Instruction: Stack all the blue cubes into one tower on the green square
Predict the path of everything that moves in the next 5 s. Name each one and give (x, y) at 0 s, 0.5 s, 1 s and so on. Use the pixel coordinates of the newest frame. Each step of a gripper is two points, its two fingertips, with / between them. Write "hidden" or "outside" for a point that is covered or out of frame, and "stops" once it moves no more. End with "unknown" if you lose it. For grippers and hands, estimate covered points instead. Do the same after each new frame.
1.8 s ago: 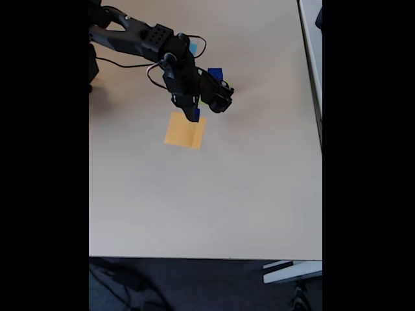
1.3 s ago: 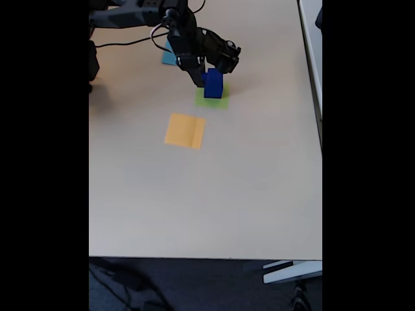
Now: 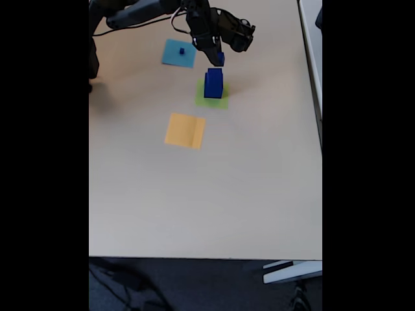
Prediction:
small blue cube: (220, 59) (219, 63) (217, 67) (217, 68) stops
gripper: (221, 58)/(220, 63) (220, 64)/(219, 70) (220, 65)/(219, 70) (219, 66)/(218, 71) (219, 68)/(218, 73) (219, 65)/(218, 70) (218, 65)/(218, 70) (218, 67)/(217, 71) (218, 67)/(217, 72) (218, 67)/(216, 81) (229, 61)/(229, 77)

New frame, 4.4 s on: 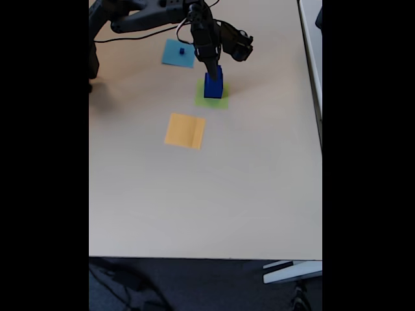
gripper: (218, 67)/(216, 80) (224, 65)/(223, 81) (246, 29)/(253, 49) outside/(205, 21) (207, 21)/(204, 37) (208, 30)/(206, 40) (199, 34)/(197, 43) (197, 36)/(195, 45) (194, 42)/(192, 51) (191, 42)/(189, 51) (189, 44)/(188, 52)

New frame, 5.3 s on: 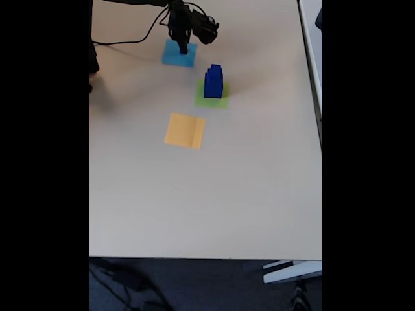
gripper: (190, 45)/(188, 53) (188, 49)/(187, 54) (186, 49)/(186, 53) (186, 51)/(186, 52) (189, 41)/(189, 43) (197, 38)/(197, 40) (210, 38)/(210, 39) (220, 50)/(220, 52) (221, 56)/(221, 57) (219, 60)/(219, 62) (221, 63)/(221, 64)

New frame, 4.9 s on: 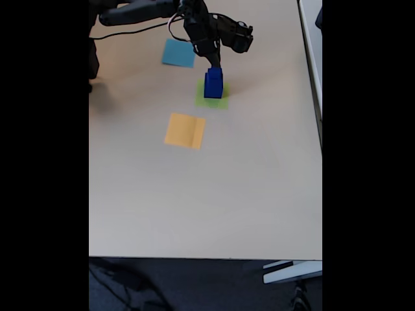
gripper: (221, 63)/(221, 64) (220, 63)/(220, 64) (220, 63)/(220, 64) (220, 63)/(220, 65) (220, 63)/(220, 65) (220, 63)/(219, 65) (220, 62)/(219, 69) (225, 56)/(226, 65) (241, 37)/(244, 41) (235, 52)/(235, 52) (229, 71)/(229, 71)

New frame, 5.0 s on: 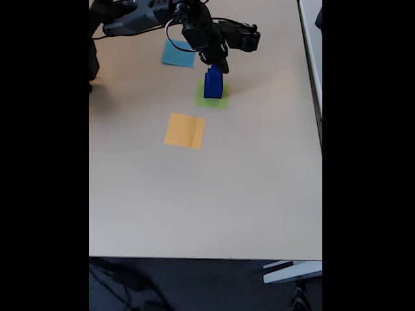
gripper: (229, 71)/(229, 71) (224, 75)/(224, 75) (220, 79)/(220, 79) (219, 83)/(219, 83) (218, 84)/(218, 84) (218, 83)/(218, 83) (218, 81)/(218, 81) (217, 83)/(217, 83) stops

